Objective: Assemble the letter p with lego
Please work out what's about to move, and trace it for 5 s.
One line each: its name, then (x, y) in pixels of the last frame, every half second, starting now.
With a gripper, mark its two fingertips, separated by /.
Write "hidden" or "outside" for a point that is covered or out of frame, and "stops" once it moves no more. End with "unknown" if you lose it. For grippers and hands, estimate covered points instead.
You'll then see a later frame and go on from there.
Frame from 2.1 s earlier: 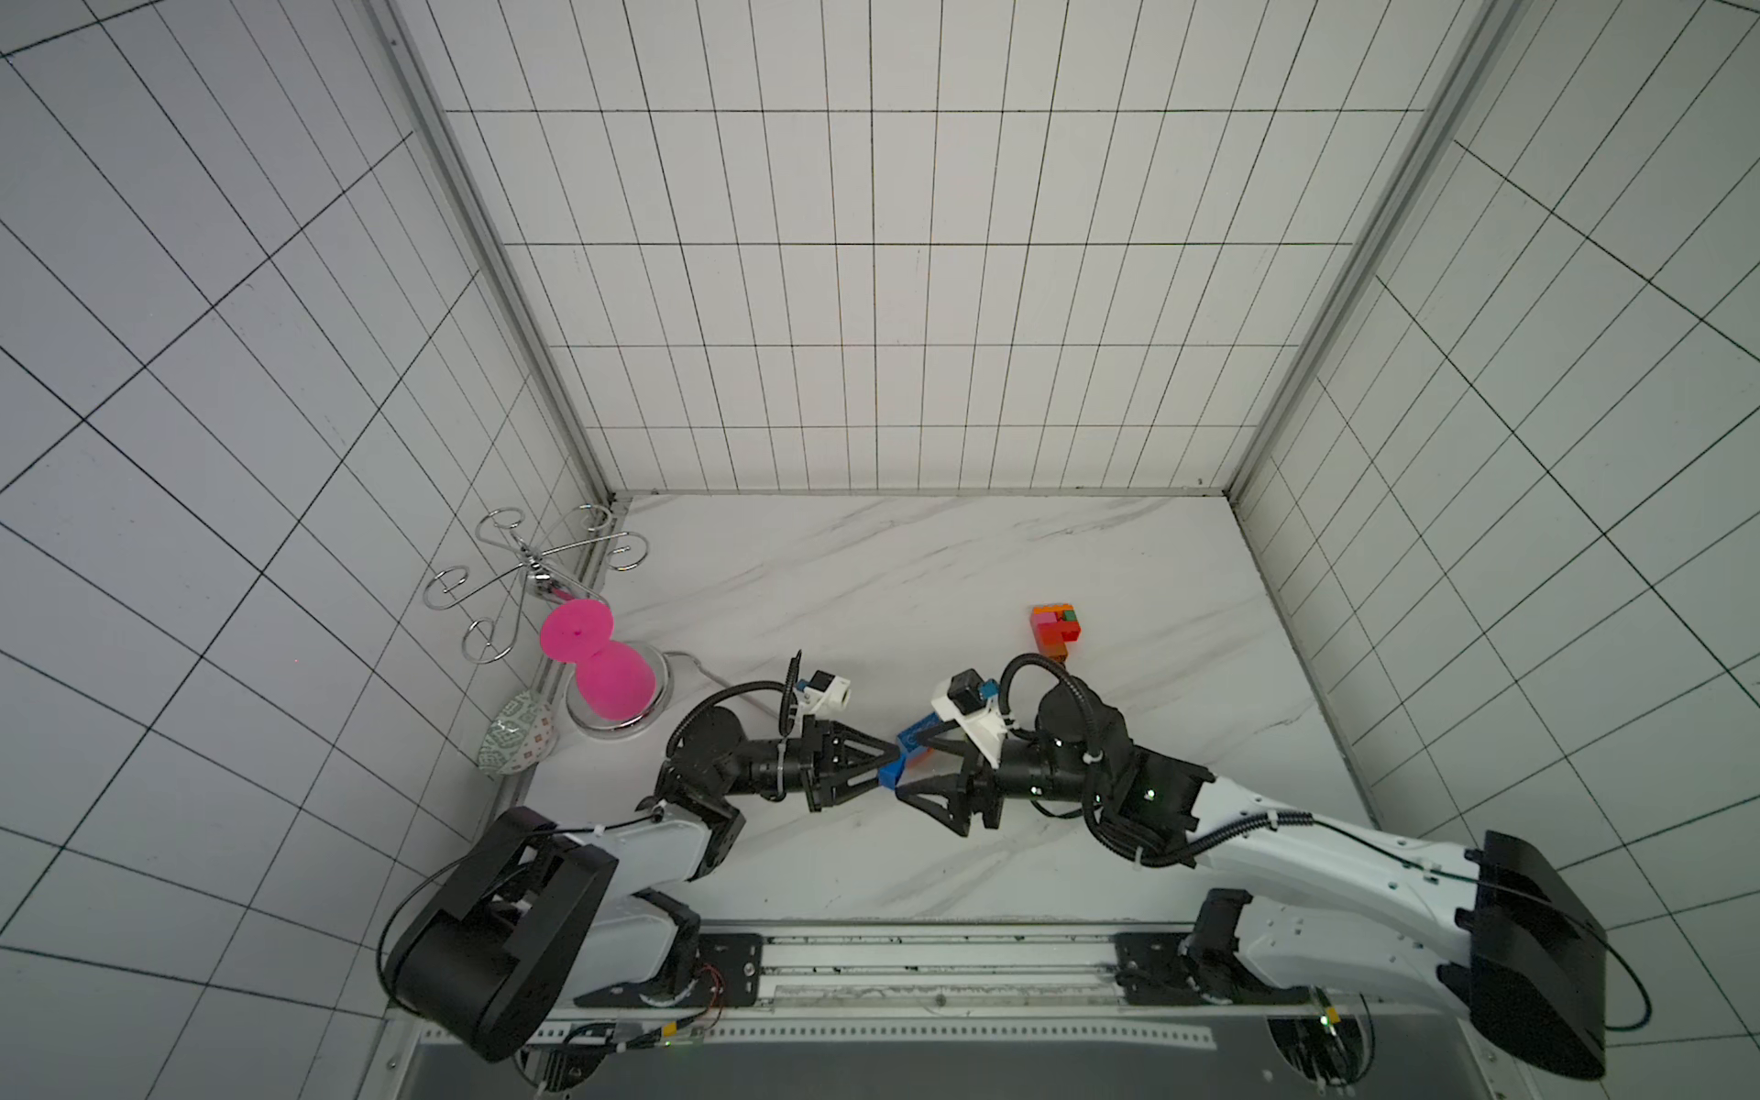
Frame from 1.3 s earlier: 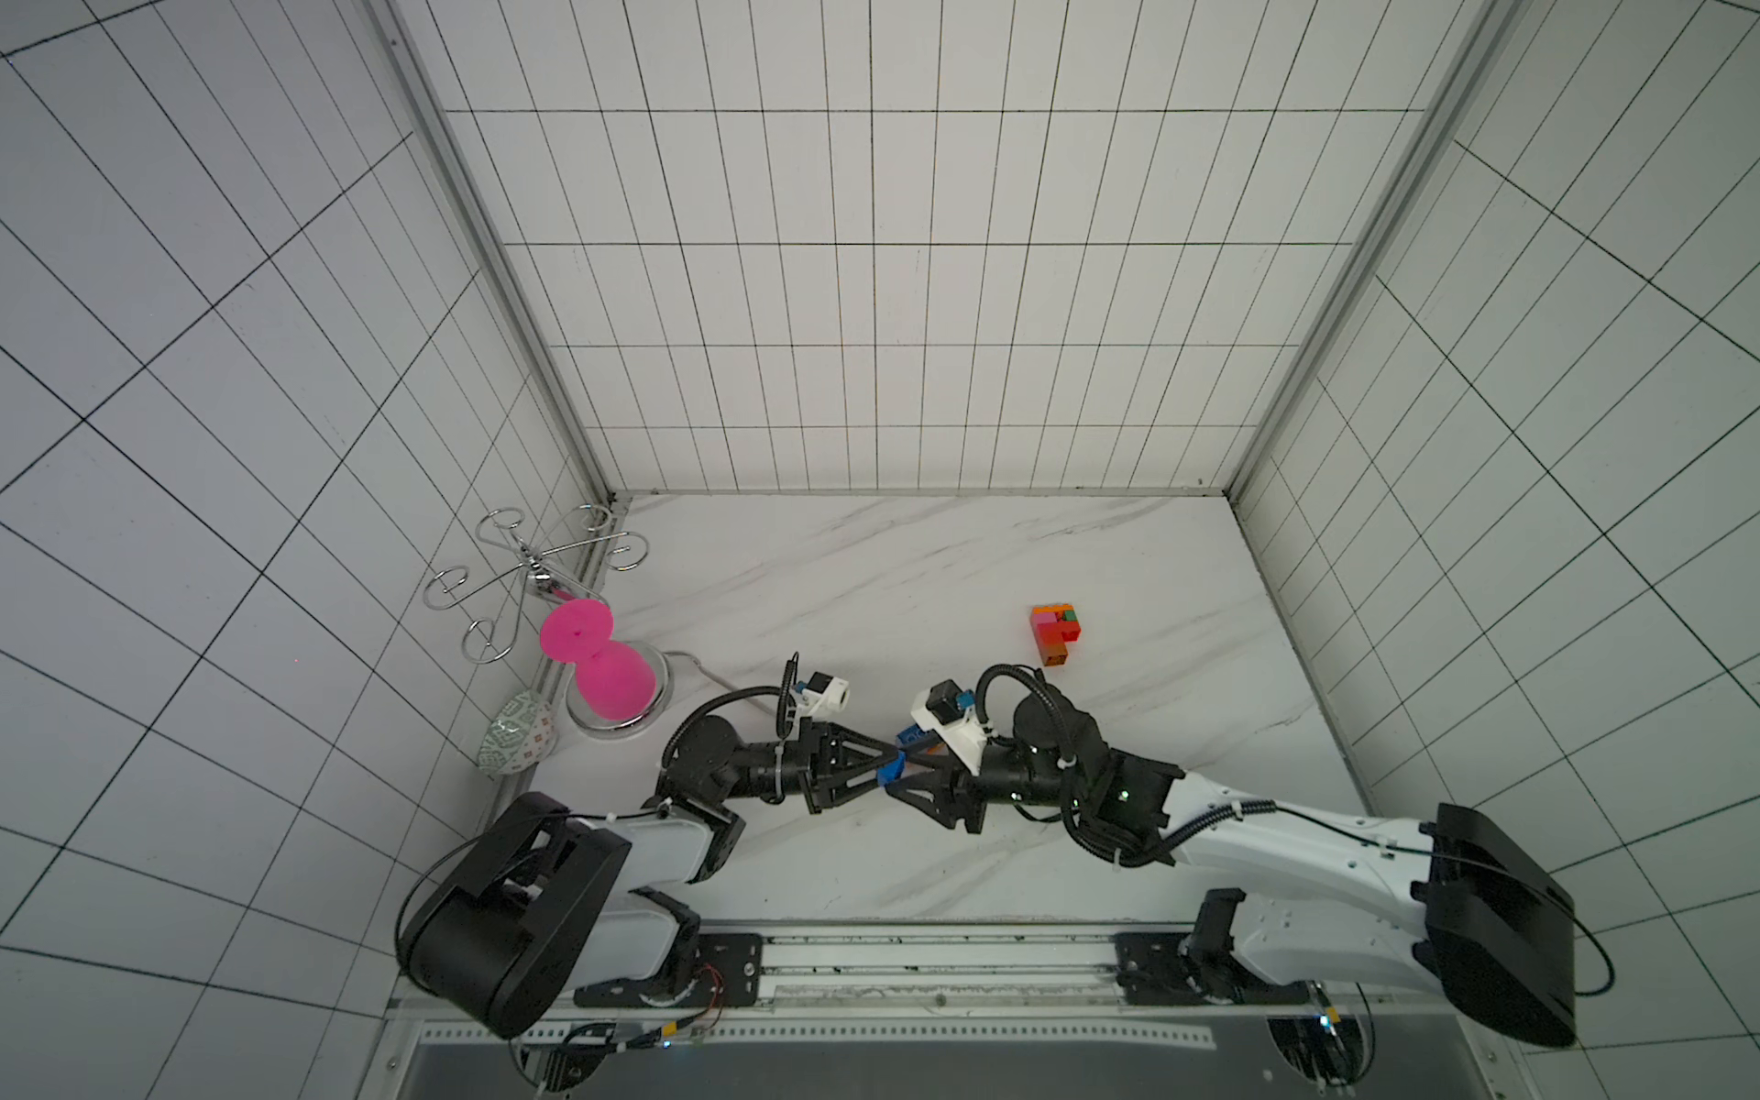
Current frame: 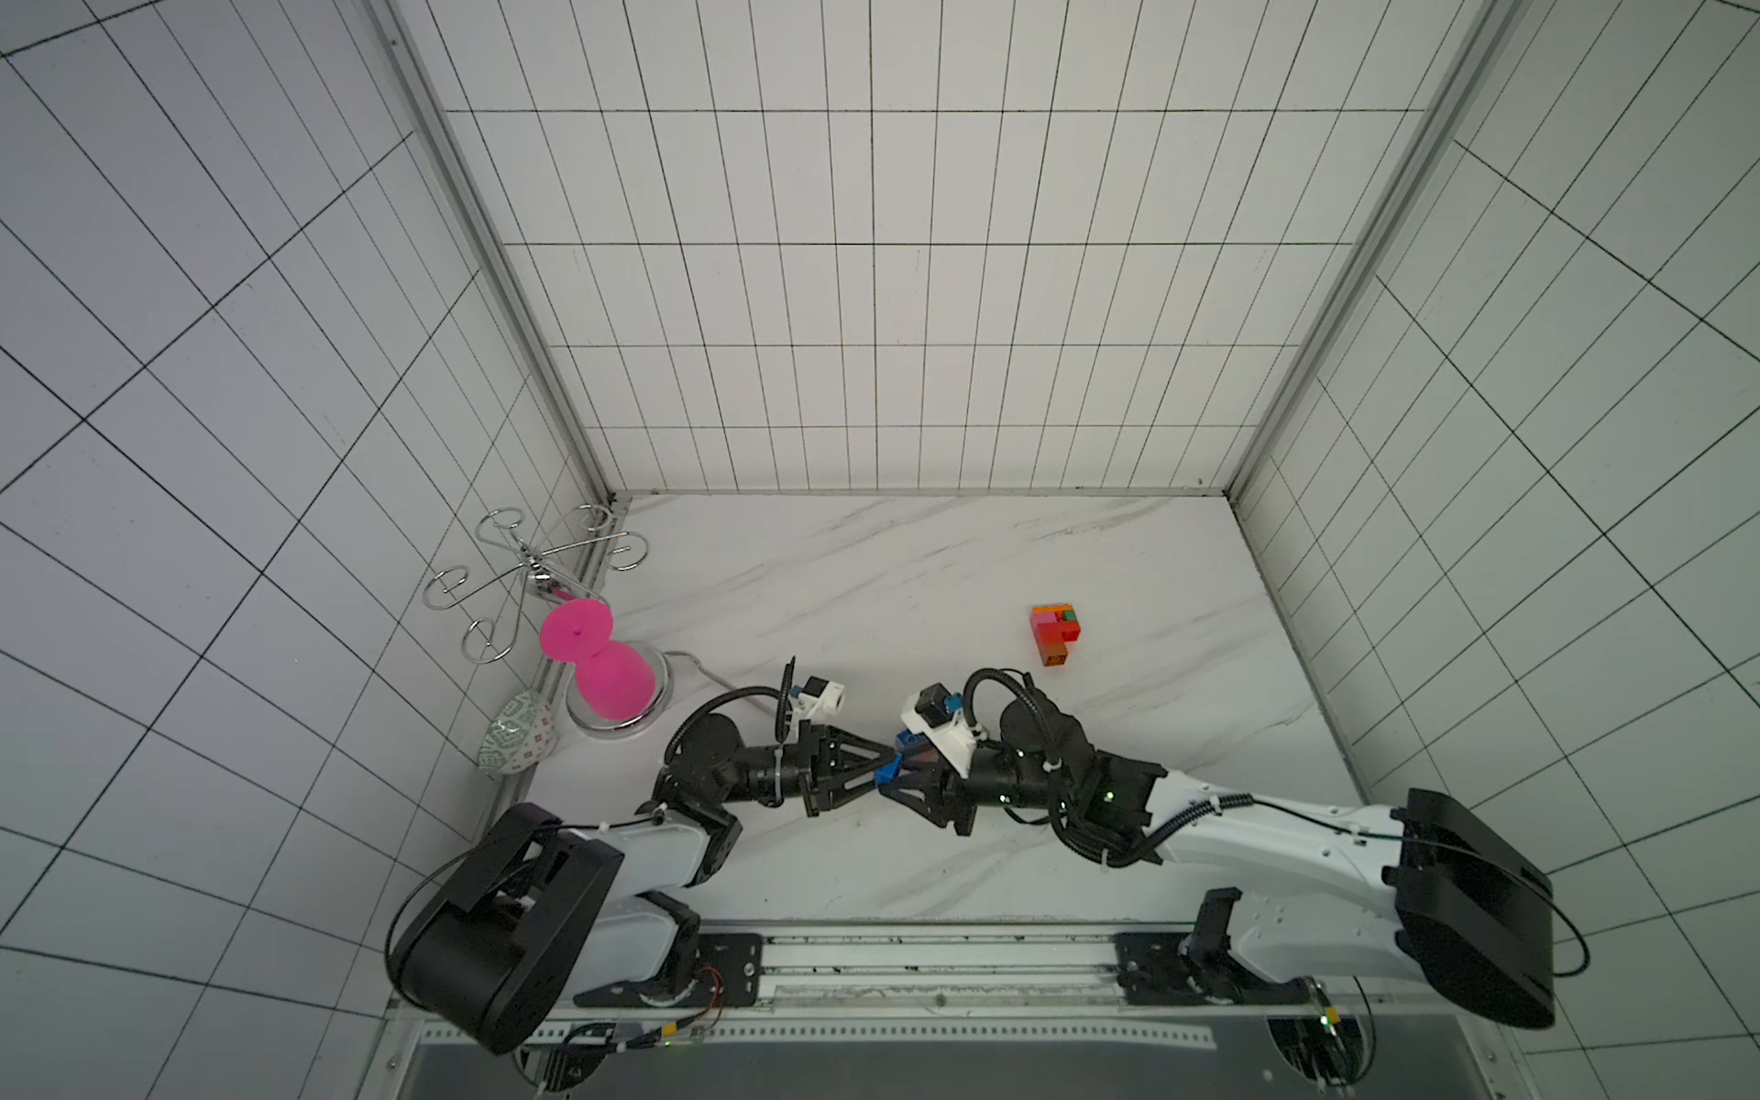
small dark blue lego brick: (888, 773) (932, 737) (1017, 693) (1026, 707) (1023, 718) (991, 701) (976, 681) (982, 676) hidden hidden hidden
blue and orange lego stack: (921, 737) (921, 737) (921, 737) (921, 737) (924, 718) (930, 706) (932, 701) (946, 714) (982, 749) stops
lime green lego brick: hidden hidden (976, 737) (976, 737) (976, 737) (976, 737) (976, 737) (985, 747) (1011, 775) stops
left gripper: (897, 756)/(888, 778) (891, 745)/(877, 775) (927, 803)/(921, 814) (951, 767)/(949, 778) (927, 718)/(924, 740) (936, 686)/(928, 708) (947, 659)/(938, 673) (976, 660)/(969, 672) (989, 680)/(980, 694) (912, 625)/(904, 642) (880, 631)/(873, 661)
right gripper: (894, 762)/(880, 789) (935, 726)/(921, 745) (1015, 685)/(1004, 704) (1023, 696)/(1012, 715) (1020, 707)/(1009, 726) (990, 690)/(981, 711) (976, 672)/(968, 692) (986, 670)/(981, 690) (1007, 682)/(1004, 701) (1016, 701)/(1009, 720) (1008, 714)/(994, 730)

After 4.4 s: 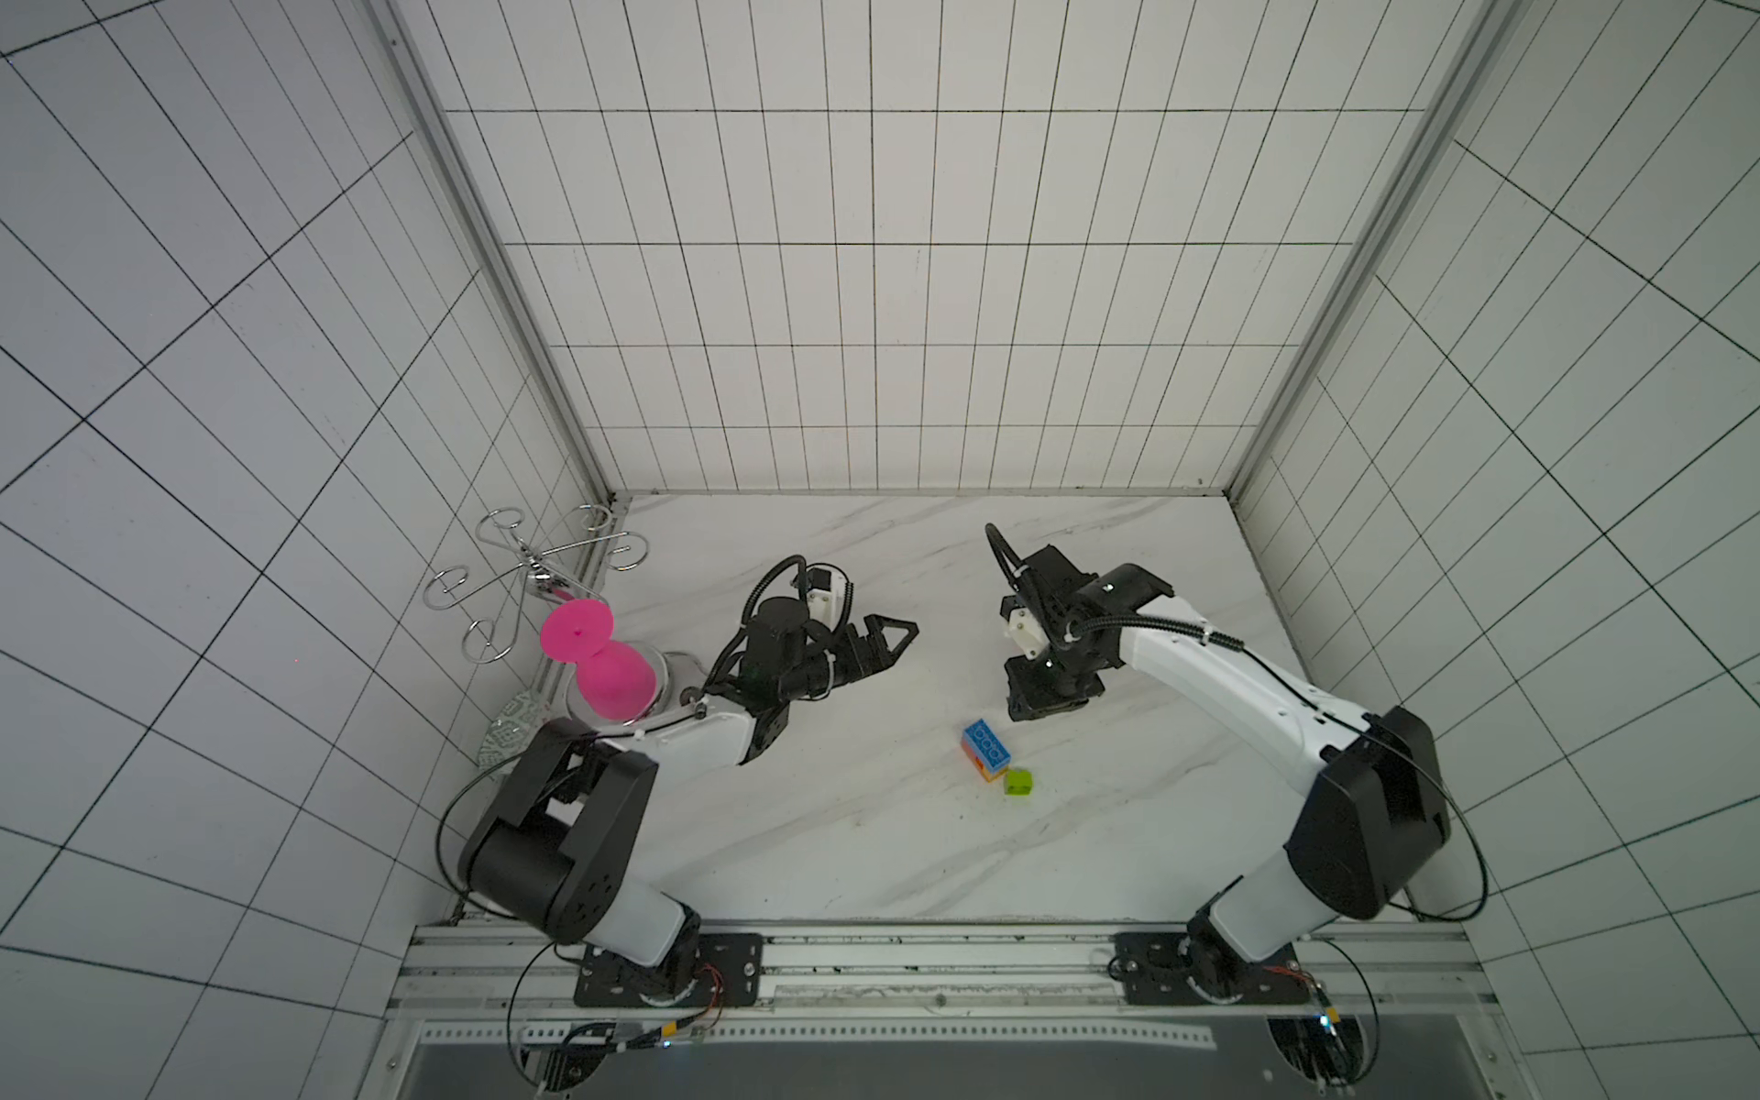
left gripper: (919, 624)/(910, 638) (886, 630)/(879, 657) (854, 636)/(848, 677) (841, 637)/(836, 685) (841, 636)/(836, 685) (841, 635)/(836, 685) (841, 635)/(836, 685) (841, 635)/(836, 685) (841, 635)/(836, 685) (840, 635)/(834, 685) (857, 650)/(846, 695)
right gripper: (1017, 698)/(1012, 718) (1009, 711)/(997, 728) (1001, 724)/(982, 738) stops

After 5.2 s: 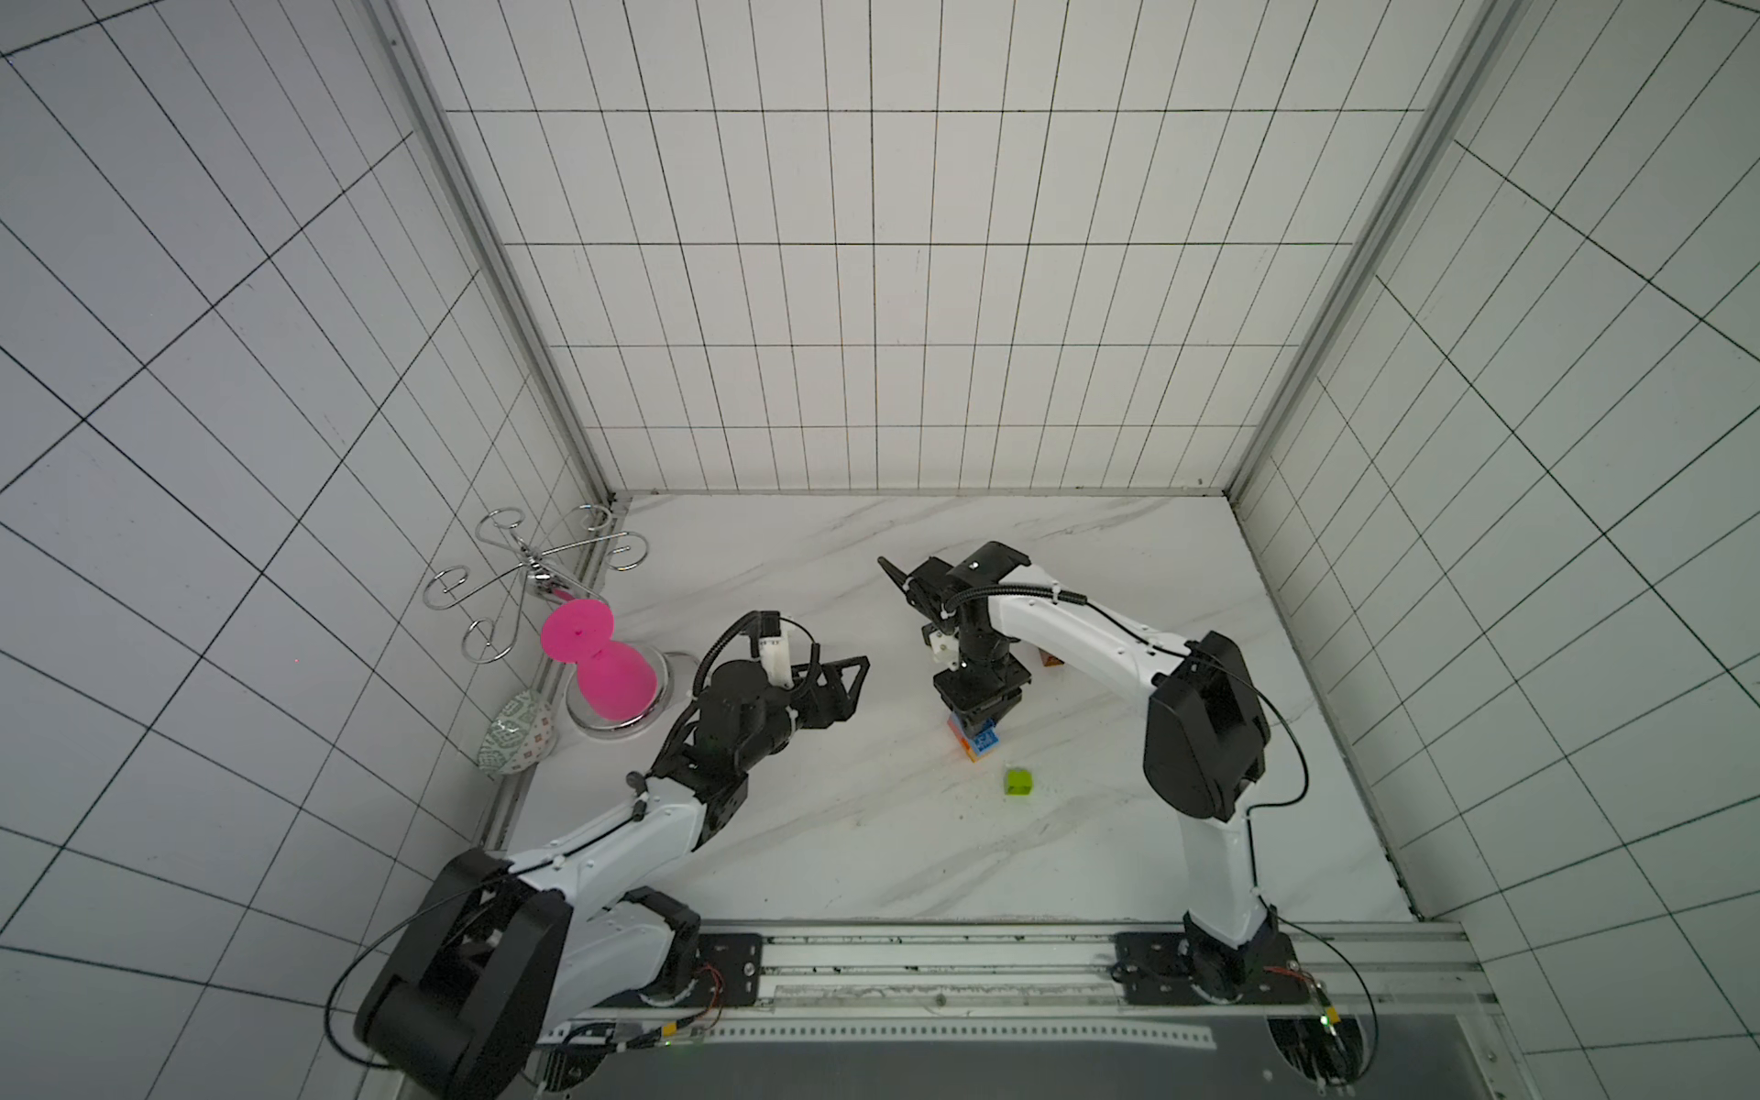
small dark blue lego brick: (979, 729) (971, 733) (963, 739) (954, 746) (955, 749) (955, 752) (949, 757) stops
blue and orange lego stack: (973, 734) (966, 743) (958, 752) (953, 762) (960, 773) stops
left gripper: (869, 660)/(855, 701) (904, 704)/(895, 729) (932, 739)/(927, 750) (932, 734)/(927, 745) (921, 729)/(915, 741) (865, 703)/(855, 724) (824, 678)/(808, 728) (809, 682)/(797, 734) stops
right gripper: (993, 720)/(971, 734) (985, 727)/(962, 740) (977, 733)/(953, 747) (968, 740)/(945, 754) (969, 743)/(944, 754) (969, 746)/(944, 755) (960, 752)/(938, 760) (960, 761)/(938, 762) stops

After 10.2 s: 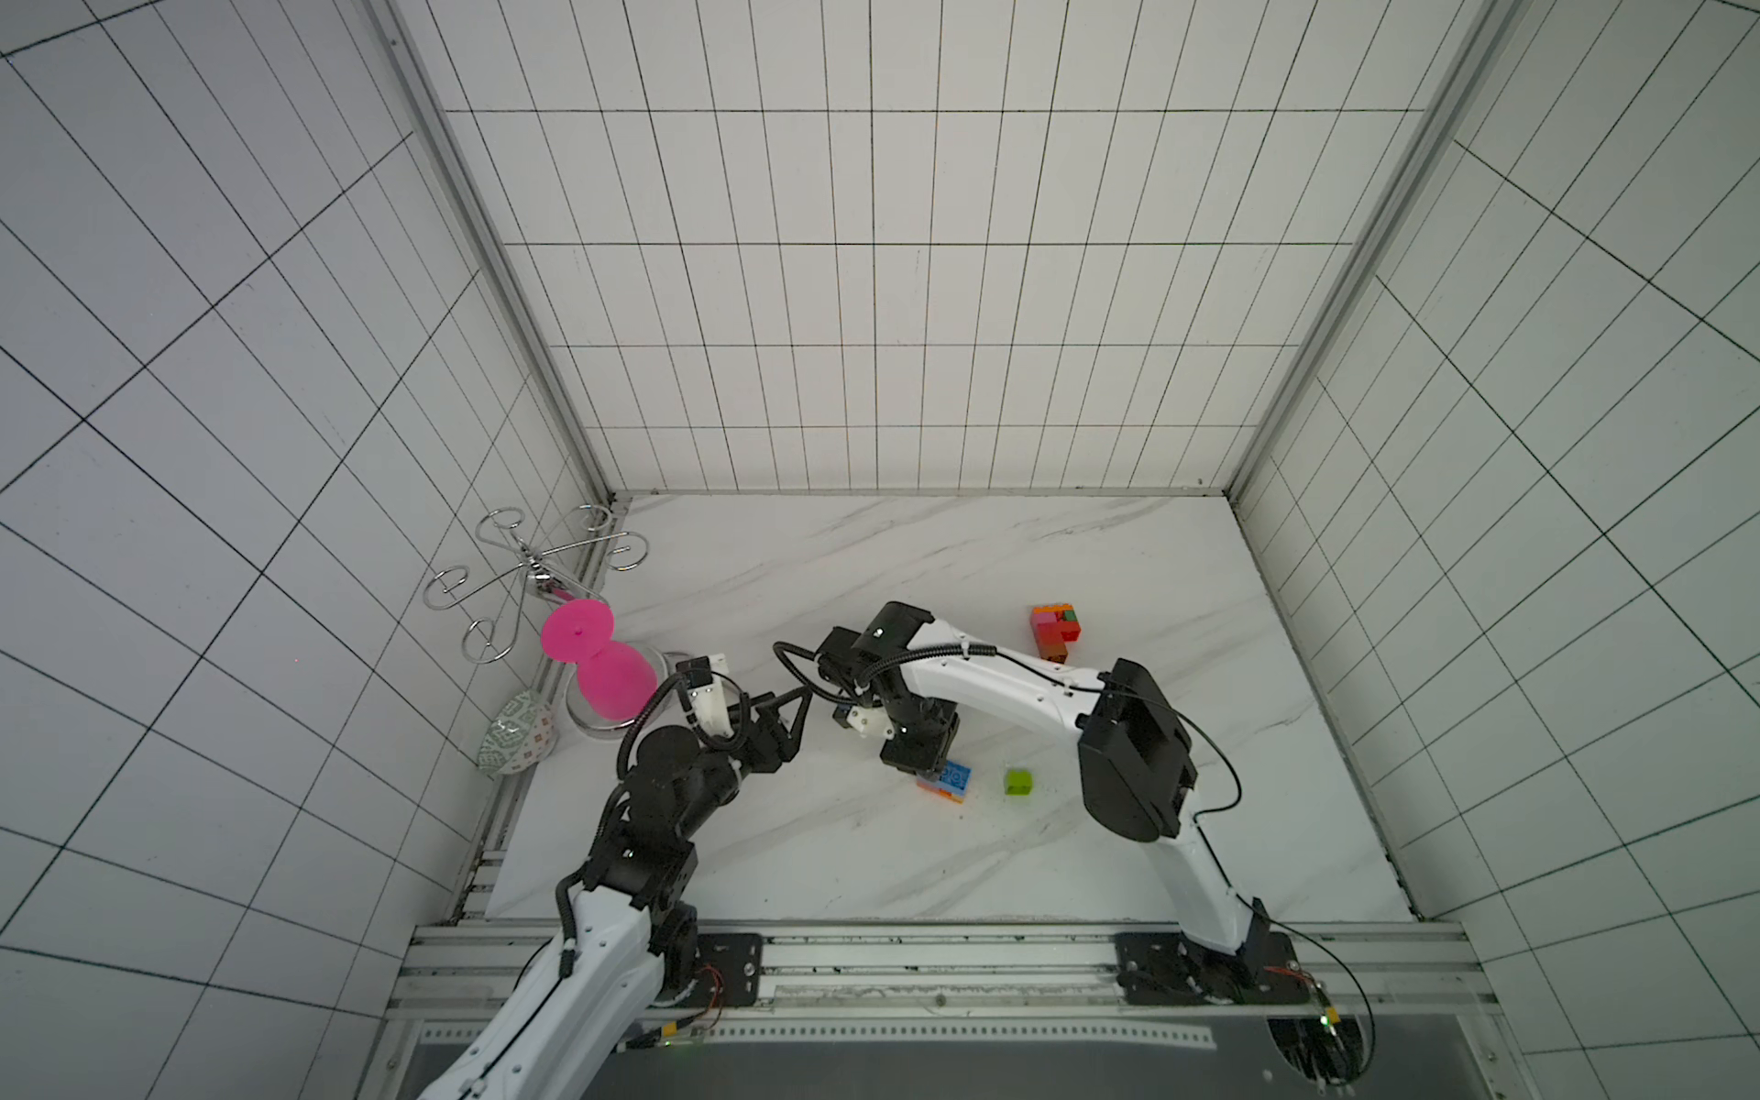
left gripper: (811, 685)/(797, 737) (811, 685)/(797, 737) (811, 685)/(797, 737) (809, 687)/(797, 739) (809, 687)/(797, 740) (825, 694)/(811, 744) (858, 707)/(839, 757) (934, 740)/(904, 792) (929, 728)/(901, 781) stops
right gripper: (935, 770)/(910, 767) (935, 772)/(910, 767) (935, 773)/(910, 769) (946, 782)/(921, 777) (951, 786)/(927, 781) (959, 777)/(927, 760) (975, 770)/(948, 758) (1010, 771)/(1028, 822) (1001, 775)/(1014, 820) (1006, 783)/(1020, 819) (1040, 797)/(1032, 823)

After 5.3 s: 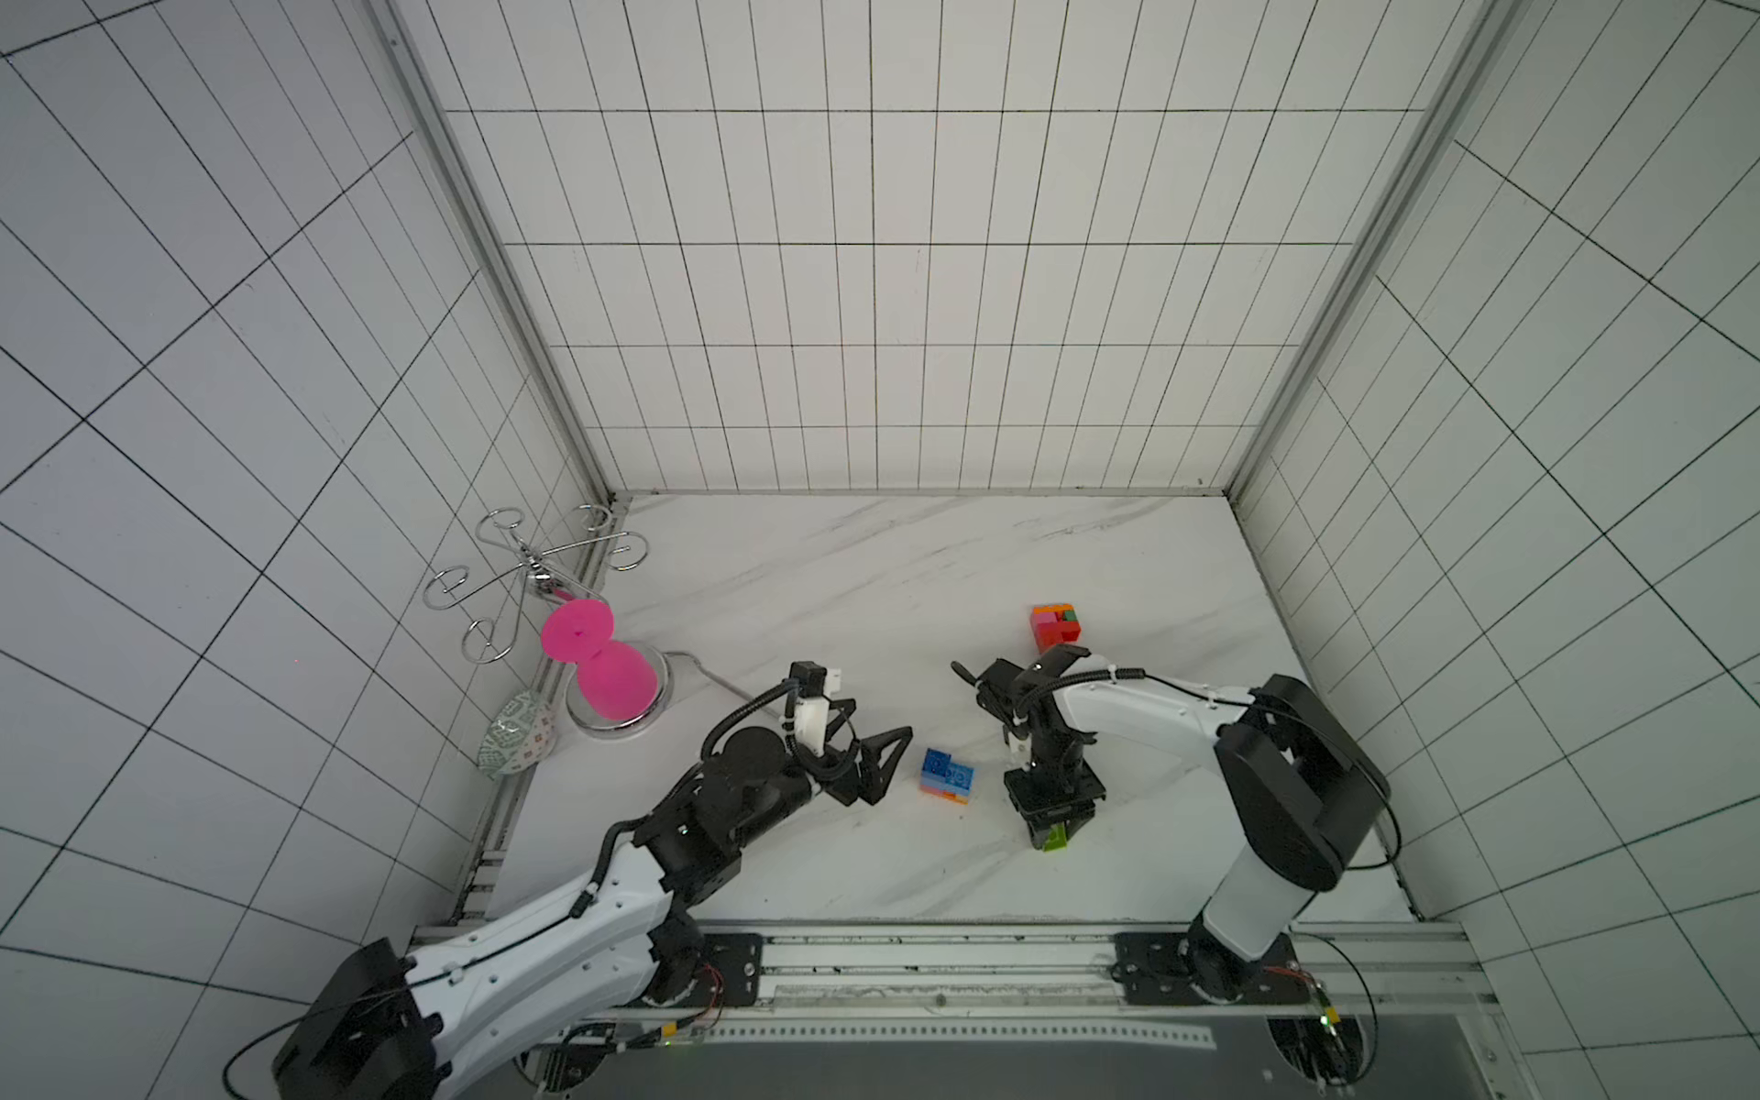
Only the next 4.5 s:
left gripper: (910, 729)/(883, 789) (916, 734)/(888, 792) (932, 756)/(900, 815) (949, 771)/(913, 821) (946, 759)/(910, 815) (916, 736)/(887, 794) (851, 690)/(837, 745) stops
right gripper: (1078, 822)/(1034, 836) (1067, 797)/(1009, 817) (1044, 803)/(1008, 829) (1042, 815)/(1019, 837) (1043, 816)/(1024, 838) (1036, 802)/(1017, 822) (991, 759)/(972, 766) (961, 770)/(933, 762) stops

